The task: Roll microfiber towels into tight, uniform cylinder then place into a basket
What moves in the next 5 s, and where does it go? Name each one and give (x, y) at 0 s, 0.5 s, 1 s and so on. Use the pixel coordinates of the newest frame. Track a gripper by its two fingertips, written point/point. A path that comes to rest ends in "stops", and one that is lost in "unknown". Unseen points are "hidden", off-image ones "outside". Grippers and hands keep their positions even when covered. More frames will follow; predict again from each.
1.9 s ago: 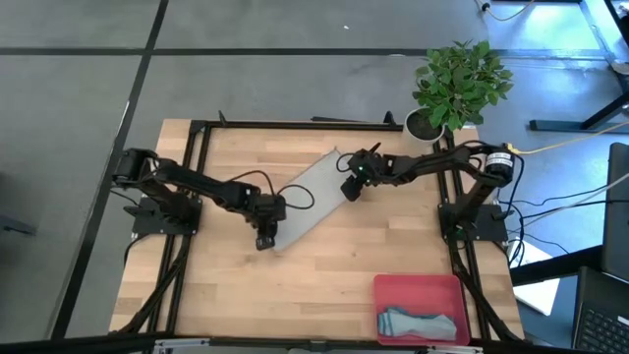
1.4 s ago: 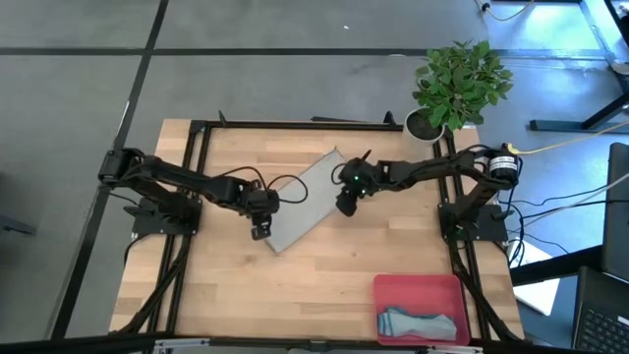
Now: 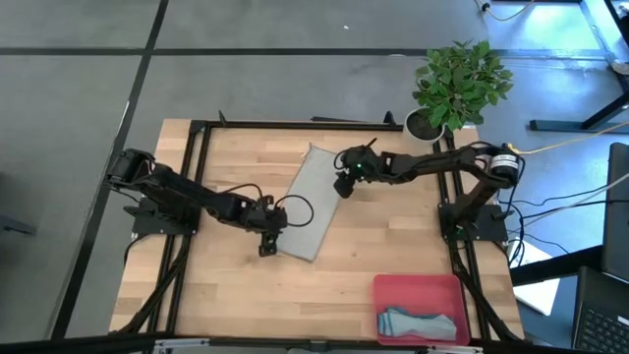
light gray microfiber towel: (313, 203) (313, 203) (312, 204) (310, 205) (310, 206) (310, 206) (310, 206) (309, 205) (308, 200) (308, 192) (309, 183)
robot's right gripper: (336, 174)/(342, 166) (340, 195)/(346, 188) (341, 193)/(346, 185) (335, 184)/(339, 175) (332, 227)/(329, 215) (333, 257)/(328, 246) (329, 261)/(323, 250) (325, 256)/(322, 250) (318, 246)/(318, 246) (313, 230)/(313, 230) (316, 188)/(316, 188)

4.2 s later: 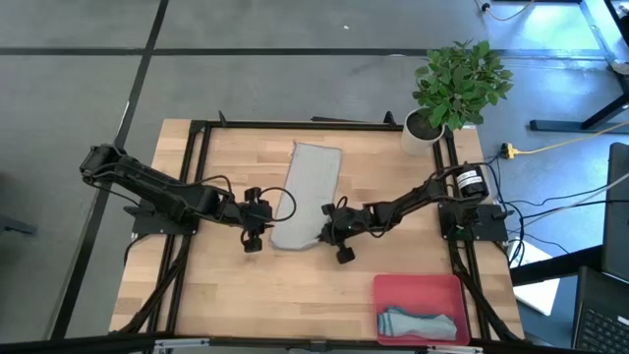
light gray microfiber towel: (308, 198) (309, 189) (310, 180) (311, 171) (313, 167) (313, 167) (312, 172) (308, 186) (305, 199) (303, 206) (303, 206)
robot's right gripper: (316, 240)/(316, 240) (312, 216)/(312, 215) (318, 174)/(318, 174) (327, 148)/(327, 148) (329, 150)/(330, 147) (328, 152)/(332, 145) (322, 187)/(324, 178) (320, 211)/(321, 203) (318, 230)/(317, 220) stops

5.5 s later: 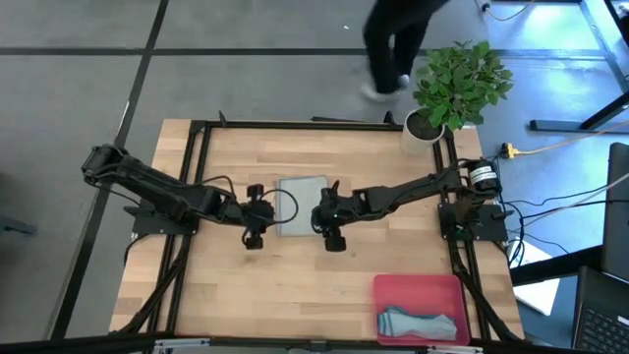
robot's left gripper: (276, 215)/(276, 222) (282, 226)/(280, 234) (284, 230)/(282, 237) (284, 230)/(282, 238) (284, 230)/(282, 238) (284, 230)/(282, 238) (285, 232)/(284, 239) (284, 230)/(283, 237) (282, 231)/(282, 231) (279, 240)/(279, 240) (280, 234)/(280, 234)
robot's right gripper: (315, 232)/(314, 219) (322, 242)/(319, 228) (324, 237)/(321, 223) (327, 234)/(325, 221) (326, 234)/(324, 222) (324, 228)/(324, 227) (324, 228)/(324, 227) (324, 228)/(323, 226) (324, 229)/(323, 228) (319, 240)/(318, 239) (315, 236)/(314, 235)

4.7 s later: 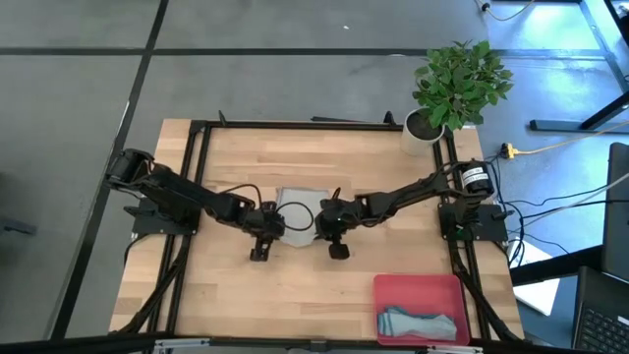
light gray microfiber towel: (301, 216) (302, 207) (301, 203) (299, 211) (300, 209) (300, 207) (303, 206) stops
robot's left gripper: (279, 239)/(279, 239) (277, 226)/(277, 226) (276, 226)/(276, 226) (274, 234)/(274, 234) (275, 232)/(275, 232) (277, 221)/(277, 222) (282, 213)/(282, 213) stops
robot's right gripper: (315, 239)/(315, 238) (315, 229)/(315, 228) (318, 226)/(318, 225) (313, 225)/(314, 224) (316, 215)/(317, 214) (318, 214)/(318, 213) (318, 214)/(319, 213) (317, 216)/(319, 212) (315, 212)/(319, 199) (316, 223)/(319, 210) (318, 220)/(321, 208)

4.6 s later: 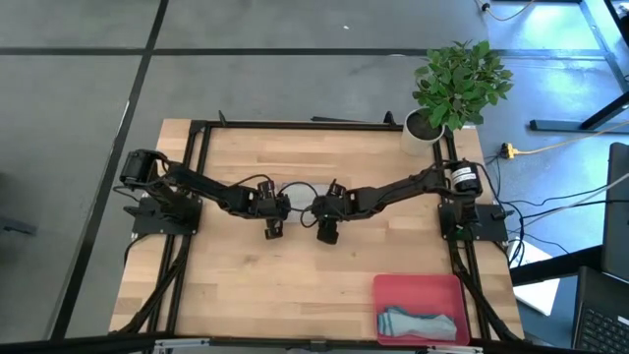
robot's left gripper: (281, 212)/(281, 212) (281, 211)/(282, 212) (282, 202)/(283, 207) (281, 222)/(280, 227) (282, 219)/(280, 227) (283, 216)/(281, 224) (281, 219)/(281, 219) (282, 217)/(282, 217) (285, 197)/(285, 197) (293, 191)/(293, 191) (294, 182)/(294, 182)

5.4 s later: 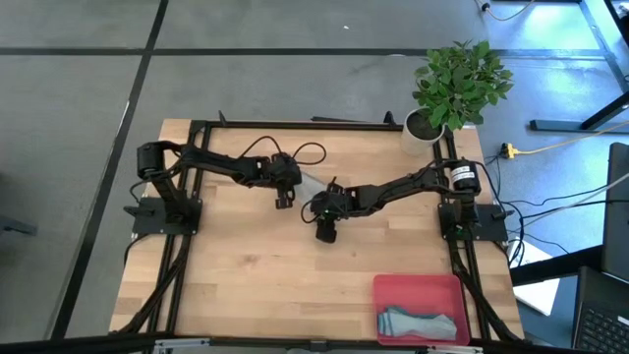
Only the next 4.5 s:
light gray microfiber towel: (310, 192) (310, 192) (310, 191) (311, 190) (312, 189) (312, 187) (312, 185) (311, 191) (311, 206) (311, 211)
robot's left gripper: (293, 184)/(293, 184) (292, 185)/(292, 185) (292, 185)/(292, 185) (292, 186)/(292, 186) (291, 186)/(291, 186) (291, 186)/(291, 186) (291, 186)/(291, 186) (288, 193)/(288, 193) (287, 208)/(287, 208) (287, 211)/(287, 211)
robot's right gripper: (316, 222)/(319, 210) (311, 221)/(313, 208) (309, 219)/(311, 206) (316, 205)/(318, 193) (317, 202)/(320, 190) (315, 206)/(316, 196) (319, 200)/(321, 191) (321, 207)/(323, 198) (322, 223)/(322, 214) (322, 230)/(322, 221)

